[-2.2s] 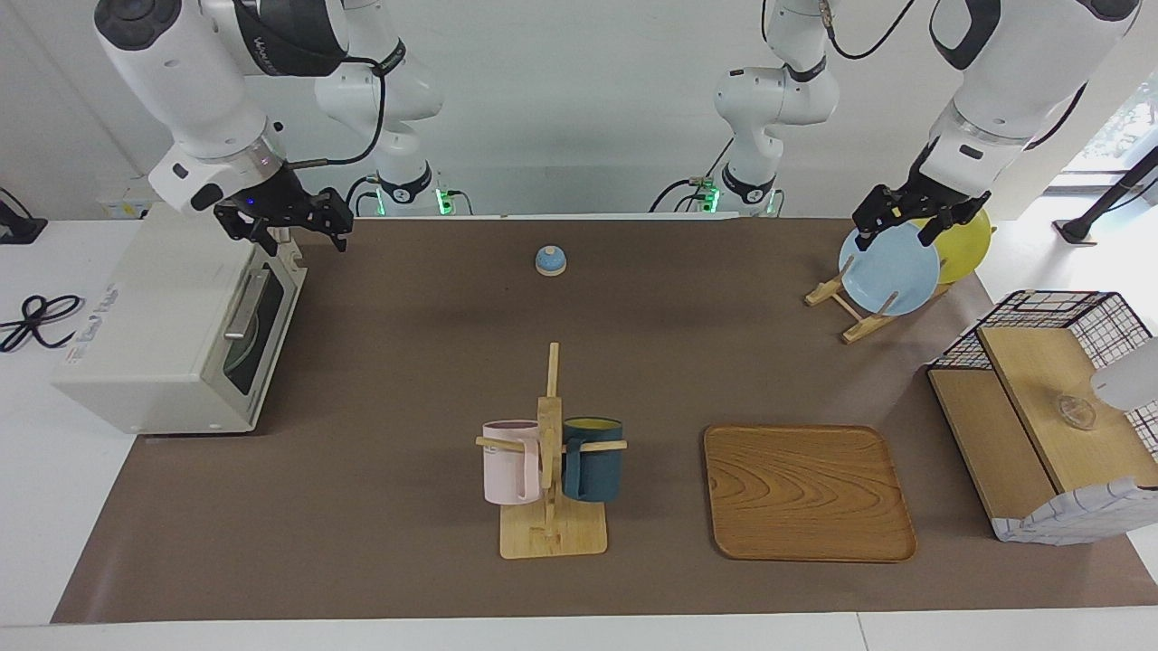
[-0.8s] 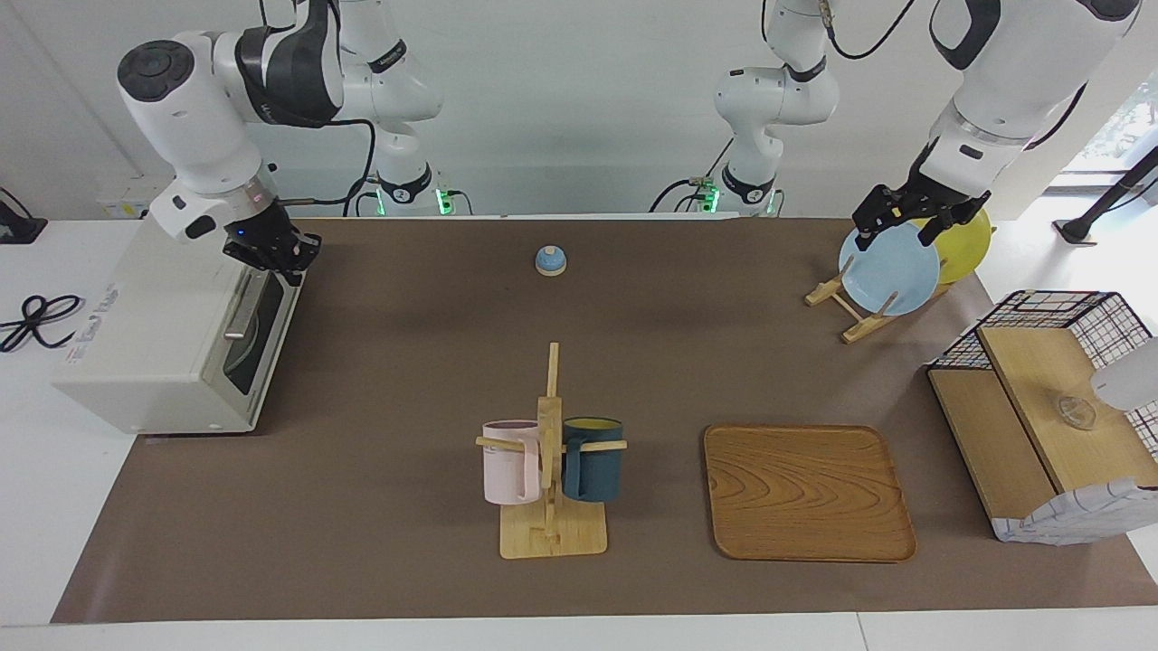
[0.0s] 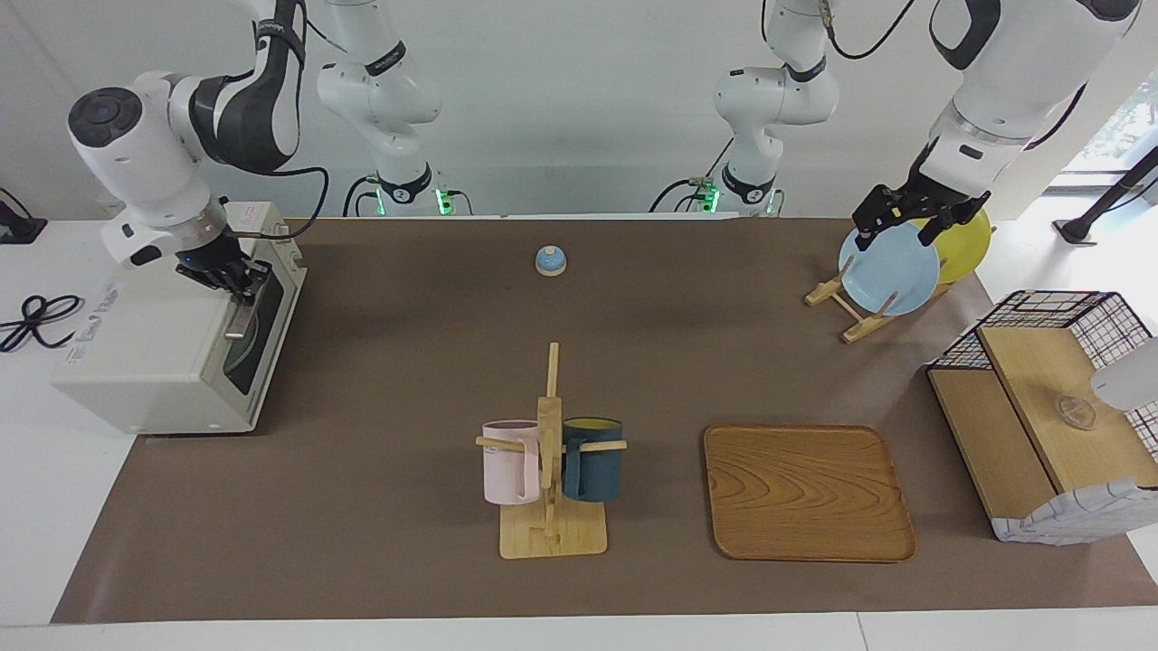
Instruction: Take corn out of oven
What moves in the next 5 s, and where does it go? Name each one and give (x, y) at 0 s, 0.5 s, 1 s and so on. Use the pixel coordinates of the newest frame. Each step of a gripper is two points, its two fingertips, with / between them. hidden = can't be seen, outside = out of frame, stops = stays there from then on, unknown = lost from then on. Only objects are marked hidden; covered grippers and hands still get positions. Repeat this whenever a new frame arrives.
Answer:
toaster oven door: (257, 333) (257, 333) (265, 333) (281, 334) (301, 341) (313, 348) (316, 353) stops
robot's right gripper: (247, 300)/(248, 300) (247, 301)/(248, 301) (264, 304)/(265, 304) (304, 315)/(305, 315) (345, 338)/(345, 338) (361, 352)/(361, 352) (366, 357)/(366, 357) (370, 362)/(371, 362) (372, 361)/(372, 361) (366, 341)/(369, 341) (307, 325)/(338, 325)

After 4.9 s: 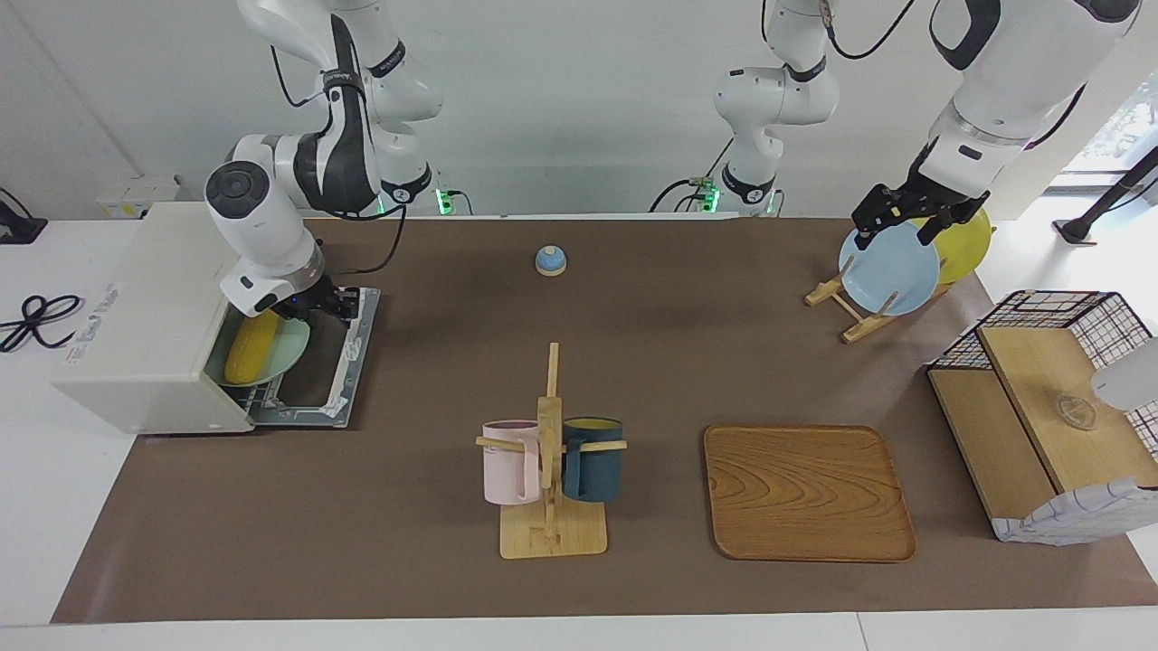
pale green plate: (257, 344) (257, 344) (257, 342) (270, 339) (347, 335) (475, 327) (553, 333) (563, 347) stops
yellow corn cob: (253, 338) (253, 338) (253, 338) (262, 336) (334, 330) (462, 321) (542, 329) (553, 343) stops
robot's left gripper: (864, 245)/(923, 240) (864, 245)/(923, 240) (864, 245)/(923, 240) (864, 245)/(923, 240) (864, 245)/(923, 240) (864, 245)/(923, 240) (864, 245)/(923, 240) (864, 245)/(923, 240) (865, 247)/(924, 242) (823, 265)/(882, 264) (693, 296)/(749, 301)
robot's right gripper: (316, 326)/(347, 325) (294, 326)/(321, 326) (301, 331)/(319, 330) (309, 324)/(311, 323) (384, 315)/(385, 315) (532, 302)/(533, 302) (601, 322)/(602, 322) (608, 337)/(610, 337) (608, 339)/(621, 337) (509, 340)/(509, 340) (403, 357)/(404, 357)

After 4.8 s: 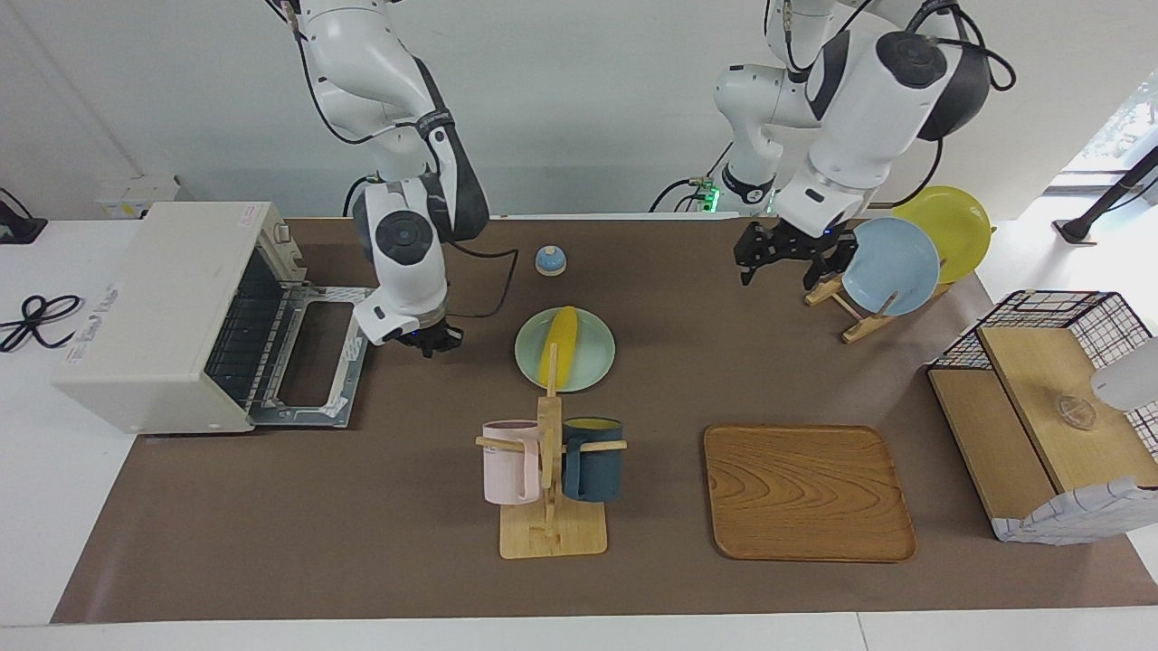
toaster oven door: (318, 356) (318, 356) (318, 356) (309, 348) (268, 336) (257, 333) stops
yellow corn cob: (557, 347) (557, 347) (557, 347) (557, 347) (557, 349) (589, 358) (691, 390) (794, 457) (816, 497) stops
robot's left gripper: (744, 283)/(801, 287) (597, 328)/(650, 334) (554, 350)/(602, 358) (538, 350)/(584, 358) (537, 348)/(578, 354) (554, 359)/(583, 361) (677, 392)/(708, 390) (783, 467)/(813, 462) (799, 507)/(828, 502) (796, 507)/(843, 502) (852, 423)/(909, 417)
robot's right gripper: (427, 355)/(427, 355) (382, 357)/(383, 357) (369, 356)/(370, 356) (358, 343)/(358, 343) (276, 300)/(277, 300) (254, 295)/(254, 295) (271, 270)/(272, 270) (293, 260)/(333, 255) (278, 256)/(341, 251) stops

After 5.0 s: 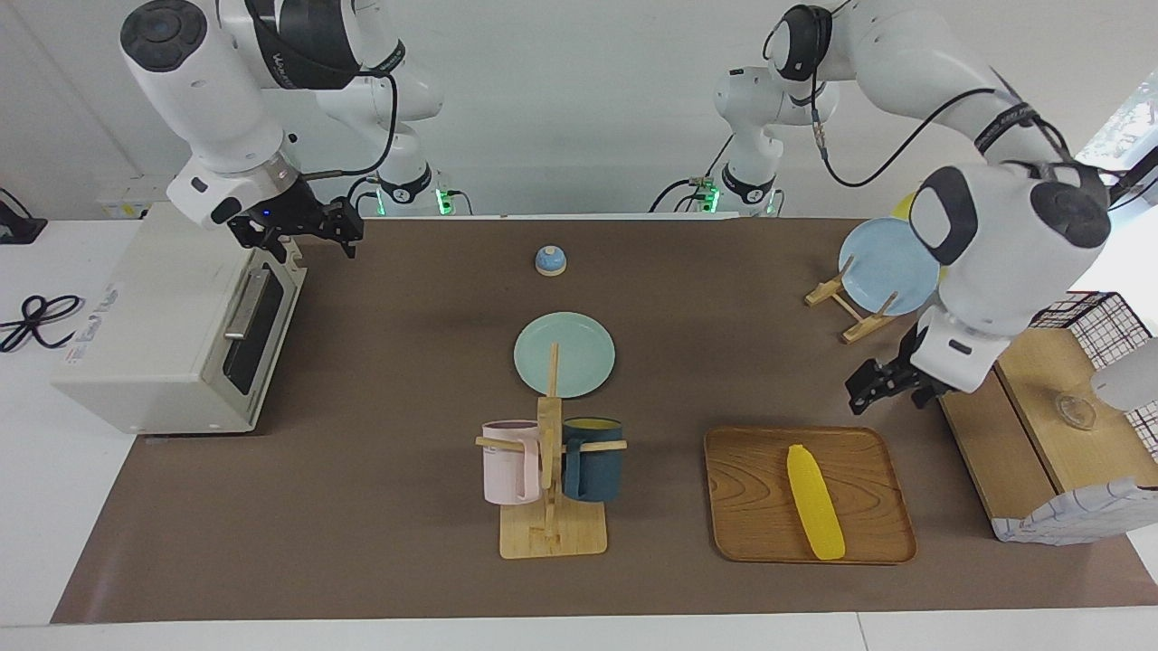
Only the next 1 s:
robot's left gripper: (859, 411)/(917, 404) (883, 269)/(943, 263) (863, 241)/(919, 236)

